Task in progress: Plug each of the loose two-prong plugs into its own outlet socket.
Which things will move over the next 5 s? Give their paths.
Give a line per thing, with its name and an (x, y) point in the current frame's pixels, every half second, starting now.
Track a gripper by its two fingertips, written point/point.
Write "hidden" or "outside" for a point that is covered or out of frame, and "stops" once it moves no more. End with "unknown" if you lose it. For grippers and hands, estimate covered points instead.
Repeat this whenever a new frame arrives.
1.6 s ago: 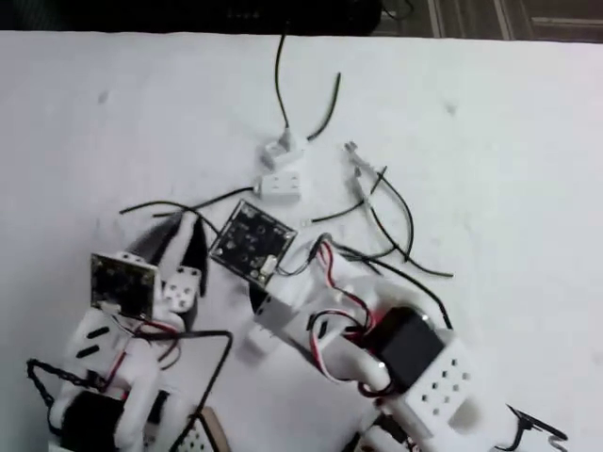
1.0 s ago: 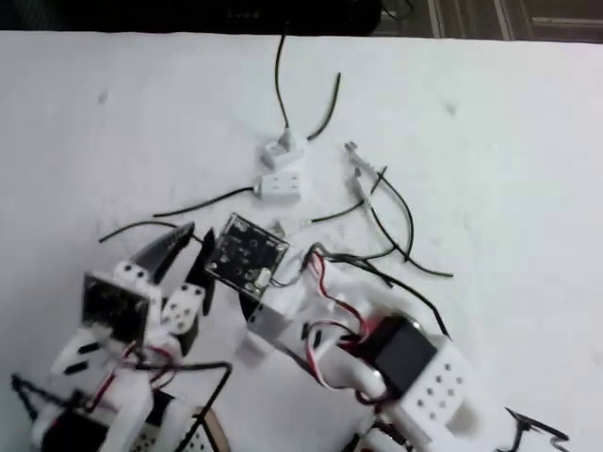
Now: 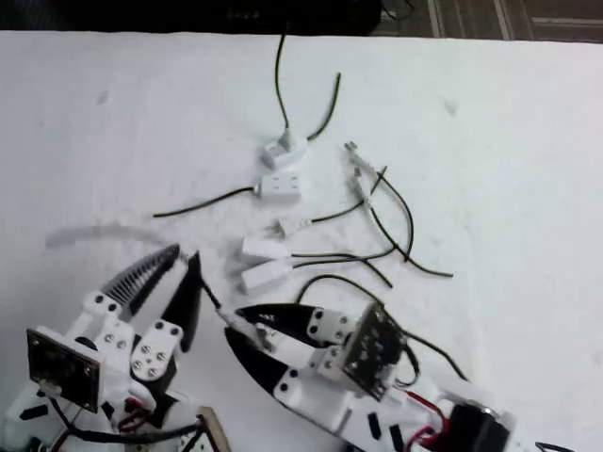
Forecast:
white two-prong plug with black cord: (251, 331) (259, 316) (268, 301) (287, 289) (311, 275) (341, 260) (365, 250) stops
left gripper: (179, 245)/(198, 250) (184, 255)/(203, 262) (189, 264)/(207, 273) (172, 264)/(192, 272) (162, 251)/(184, 261) (181, 236)/(202, 252) (223, 223)/(241, 248) (232, 208)/(250, 232) (236, 186)/(254, 205) (233, 189)/(248, 213) (237, 215)/(251, 246)
right gripper: (225, 328)/(236, 311) (236, 312)/(249, 299) (247, 297)/(263, 287) (267, 285)/(287, 278) (295, 272)/(315, 267) (328, 255)/(347, 253) (352, 242)/(371, 243) stops

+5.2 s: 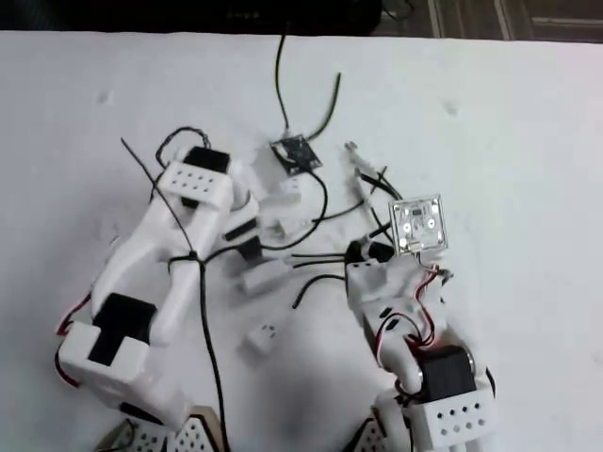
white outlet socket with black cord: (268, 250) (268, 239) (267, 236) (267, 237) (269, 234) (270, 216) (268, 207) (252, 221) (236, 242) (229, 238) (217, 221)
white outlet socket with black cord: (267, 276) (267, 276) (267, 276) (267, 276) (266, 274) (264, 267) stops
left gripper: (243, 229)/(256, 262) (248, 226)/(247, 254) (239, 218)/(228, 246) (240, 219)/(239, 248) (253, 219)/(251, 244) (255, 207)/(254, 233) (252, 203)/(257, 228) (237, 218)/(249, 242) (223, 236)/(235, 259) (215, 229)/(228, 252) (201, 209)/(213, 231)

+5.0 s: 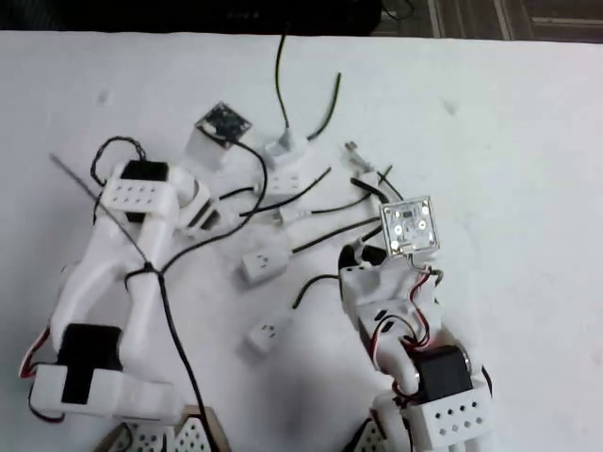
white two-prong plug with black cord: (358, 253) (358, 253) (358, 253) (358, 253) (358, 253) (358, 253) (358, 253) (358, 253) (336, 260) (280, 278) (261, 268)
white outlet socket with black cord: (217, 221) (222, 228) (227, 235) (232, 242) (231, 243) (231, 244) (235, 252) (241, 264) stops
white outlet socket with black cord: (267, 264) (267, 264) (267, 264) (267, 264) (267, 264) (267, 264) (269, 268) (273, 276) (273, 276) (273, 276) hidden
left gripper: (201, 209)/(213, 231) (207, 217)/(218, 240) (213, 224)/(222, 249) (219, 232)/(227, 258) (209, 231)/(216, 257) (207, 237)/(215, 259) (206, 247)/(216, 267) (202, 256)/(212, 277) (128, 271)/(145, 281) (94, 299)/(115, 302) (93, 302)/(114, 304)
right gripper: (347, 246)/(366, 246) (347, 246)/(366, 246) (347, 246)/(366, 246) (347, 246)/(366, 246) (347, 246)/(366, 246) (347, 246)/(366, 246) (347, 246)/(366, 246) (347, 246)/(366, 246) (325, 255)/(343, 252) (269, 279)/(288, 269) (250, 270)/(269, 261)

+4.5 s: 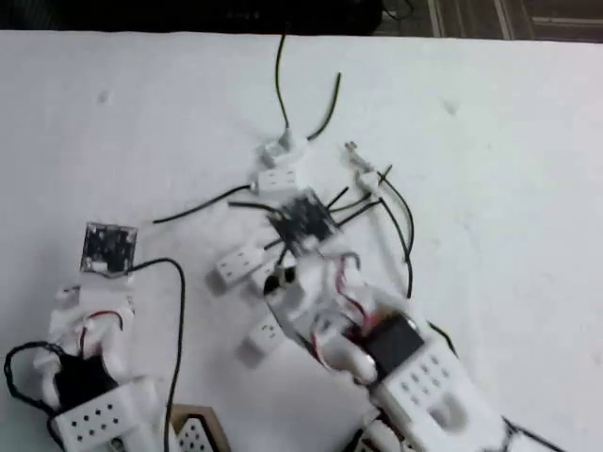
white two-prong plug with black cord: (280, 278) (261, 268) (241, 259) (228, 253) (229, 261) hidden hidden hidden hidden hidden hidden
right gripper: (269, 279)/(288, 269) (250, 270)/(269, 261) (230, 262)/(249, 252) (217, 257)/(235, 246) (220, 266)/(237, 254) (220, 272)/(236, 258) (220, 276)/(234, 260) (221, 275)/(235, 259) (227, 264)/(241, 248) (277, 190)/(295, 179) (333, 138)/(354, 132)

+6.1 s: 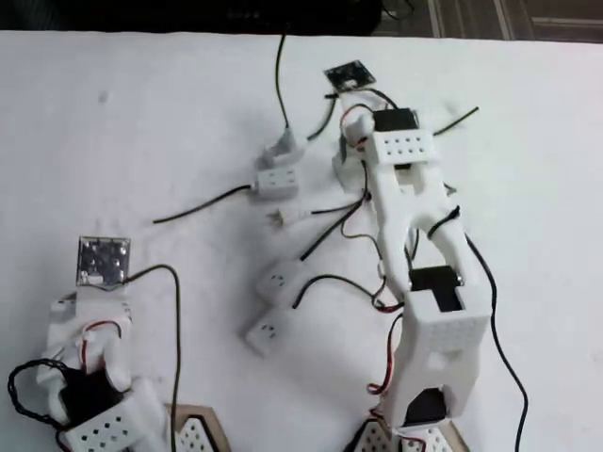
white two-prong plug with black cord: (369, 183) (371, 183) (377, 183) hidden (413, 233) (416, 235) (416, 235) (416, 235) (415, 236) (412, 239) (397, 247)
right gripper: (346, 153)/(369, 147) (357, 167)/(388, 161) (366, 184)/(391, 179) (400, 212)/(423, 202) (396, 230)/(420, 230) (396, 230)/(417, 232) (398, 236)/(417, 229) (399, 242)/(417, 227) (400, 249)/(417, 228) (400, 252)/(415, 231) (390, 258)/(405, 237)

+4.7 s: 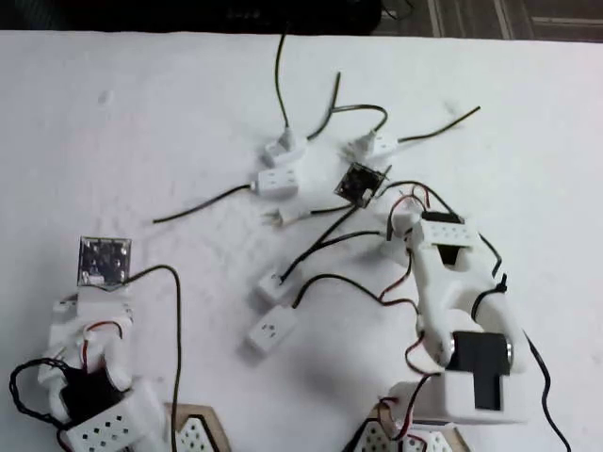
white two-prong plug with black cord: (410, 240) (388, 251) (380, 257) (371, 262) (367, 262) (365, 261) (364, 259) (364, 259) (361, 258) (347, 263) (326, 271)
left gripper: (91, 306)/(112, 308) (91, 306)/(112, 308) (91, 306)/(112, 308) (91, 306)/(112, 308) (91, 306)/(112, 308) (91, 306)/(112, 308) (91, 306)/(112, 308) (91, 306)/(112, 308) (91, 306)/(112, 308) (91, 281)/(106, 282) (109, 238)/(116, 237)
right gripper: (400, 252)/(415, 232) (383, 262)/(399, 241) (374, 265)/(389, 245) (366, 267)/(380, 250) (356, 267)/(371, 250) (356, 267)/(371, 250) (356, 267)/(370, 250) (357, 267)/(370, 250) (354, 267)/(367, 249) (337, 266)/(353, 250) (314, 270)/(331, 257)

